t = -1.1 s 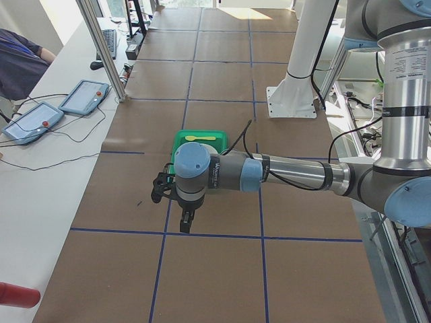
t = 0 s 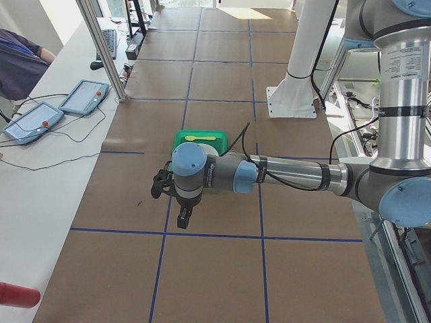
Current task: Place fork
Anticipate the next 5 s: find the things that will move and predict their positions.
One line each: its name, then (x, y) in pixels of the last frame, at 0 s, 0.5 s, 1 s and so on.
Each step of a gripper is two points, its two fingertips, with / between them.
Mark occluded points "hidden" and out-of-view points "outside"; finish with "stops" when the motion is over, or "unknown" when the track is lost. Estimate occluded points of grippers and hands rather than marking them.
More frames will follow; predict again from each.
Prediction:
pale plastic fork: hidden hidden (199, 166) (199, 166) (199, 166) (199, 166) (199, 166) (197, 165) (193, 165) (190, 164) (189, 167)
black robot gripper: (182, 228)/(184, 221) (183, 193)/(185, 188) (186, 170)/(188, 166) (191, 171)/(193, 166) (197, 171)/(199, 166) (200, 171)/(202, 166) (202, 171)/(203, 167) (202, 169)/(202, 167) (198, 169)/(199, 166) (195, 168)/(196, 165) (195, 171)/(196, 168)

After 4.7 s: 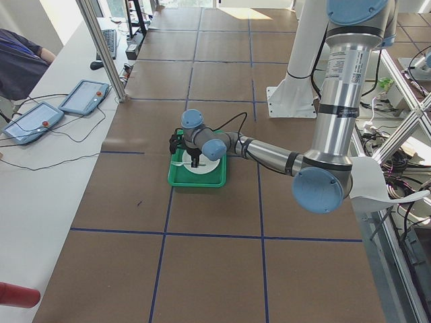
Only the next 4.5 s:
pale plastic fork: (188, 164) (191, 170) (193, 177) (194, 179) (194, 179) hidden hidden hidden hidden hidden
black robot gripper: (194, 168)/(195, 165) (196, 174)/(197, 171) (199, 180)/(199, 178) (195, 185)/(196, 181) (192, 196)/(193, 191) (191, 217)/(193, 211) (190, 238)/(192, 231) (189, 245)/(191, 238) (187, 243)/(189, 236) (186, 242)/(188, 235)

